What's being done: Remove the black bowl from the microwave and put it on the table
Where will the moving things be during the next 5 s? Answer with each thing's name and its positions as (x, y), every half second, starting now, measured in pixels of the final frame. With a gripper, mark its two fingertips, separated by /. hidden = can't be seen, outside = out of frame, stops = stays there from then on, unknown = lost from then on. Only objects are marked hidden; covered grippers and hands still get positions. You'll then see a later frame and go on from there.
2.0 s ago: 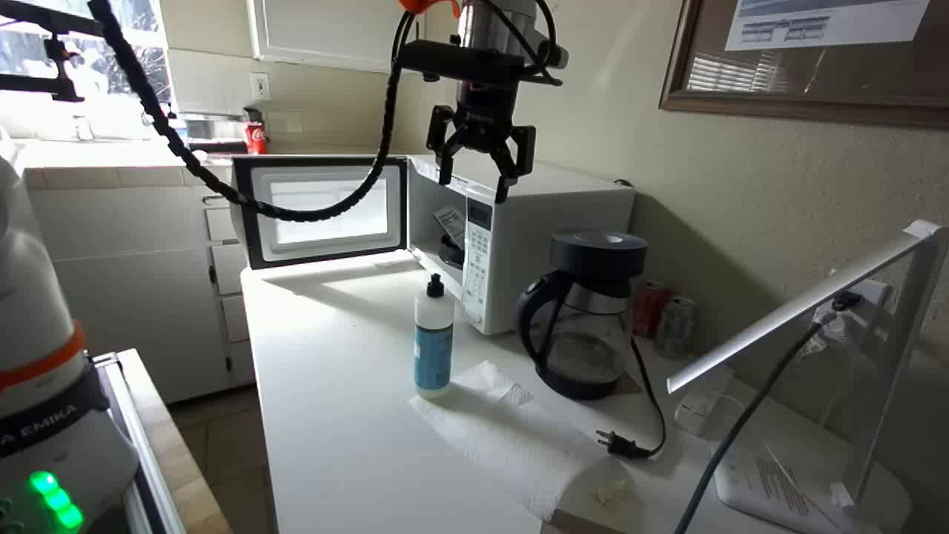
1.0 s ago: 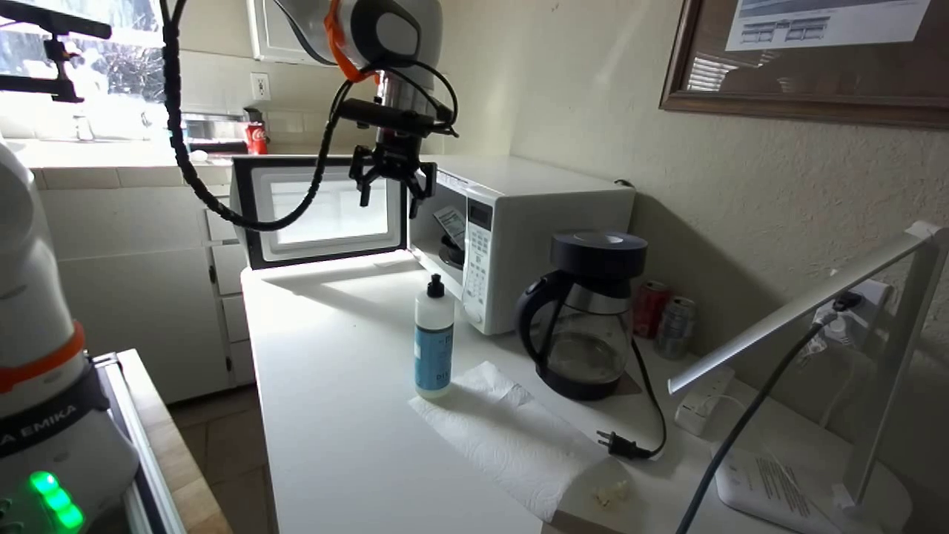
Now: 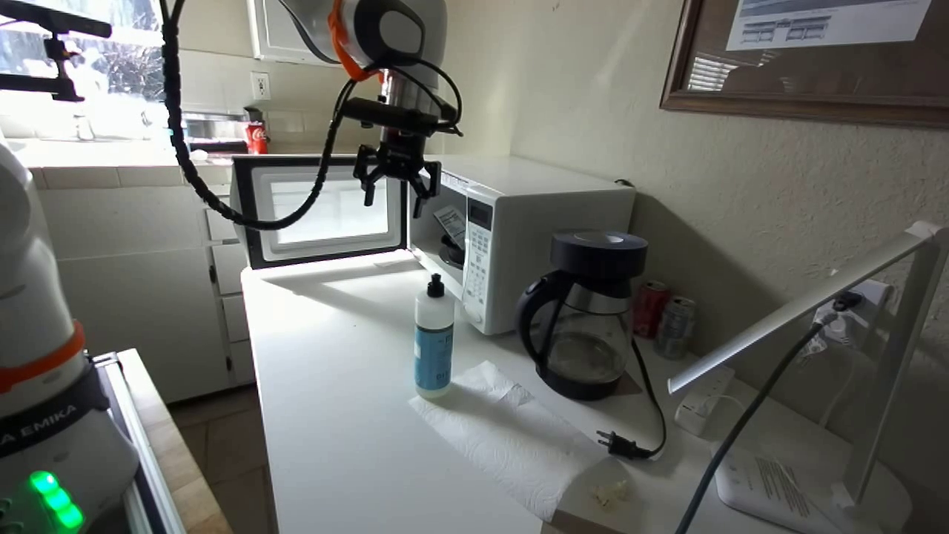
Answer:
gripper: (417, 218)/(372, 207) (380, 231)/(335, 220) (373, 243)/(328, 237) (389, 242)/(346, 243) (413, 250)/(379, 267) (423, 257)/(391, 277) (439, 237)/(421, 266) (441, 231)/(433, 261) (455, 237)/(449, 258) (458, 241)/(454, 254) (459, 243)/(456, 253)

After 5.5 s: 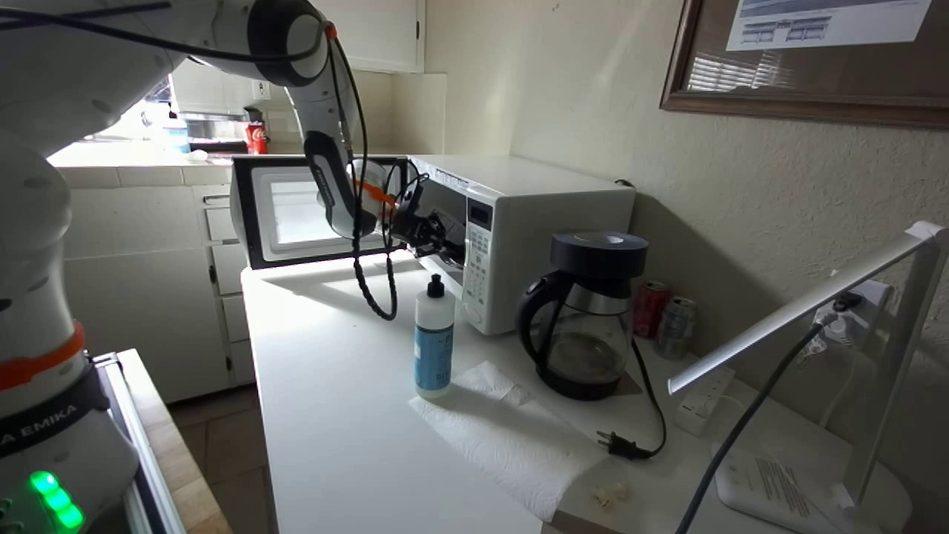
black bowl: (473, 254) (444, 251) (414, 248) (370, 272) (337, 300) (308, 331) (301, 352) (313, 363) (325, 375) (345, 382) (373, 386)
grey snack packet: (464, 233) (430, 230) (396, 228) (354, 245) (326, 269) (307, 299) (306, 320) (319, 331) (332, 341) (351, 348) (376, 352)
gripper: (454, 245)/(454, 247) (434, 236)/(433, 238) (396, 247)/(395, 250) (333, 268)/(331, 271) (282, 295)/(278, 297) (273, 308)/(270, 310) (245, 343)/(242, 345) (284, 352)/(281, 354) (287, 355)/(284, 357) (309, 365)/(306, 367) (337, 368)/(334, 370)

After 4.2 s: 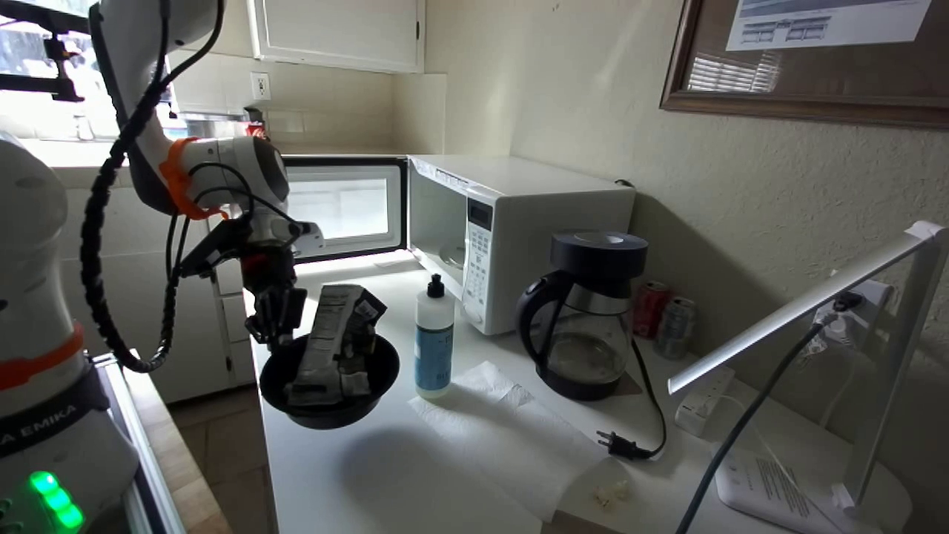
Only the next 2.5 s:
black bowl: (329, 380) (356, 384) (383, 388) (385, 399) (383, 434) (411, 438)
grey snack packet: (337, 346) (361, 350) (385, 354) (388, 365) (388, 396) (414, 399)
soap bottle with blue label: (433, 341) (443, 336) (454, 331) (485, 347) stops
gripper: (290, 361)/(287, 363) (324, 365)/(321, 367) (344, 371)/(341, 373) (347, 378)/(344, 380) (330, 424)/(327, 425) (372, 420)/(369, 422)

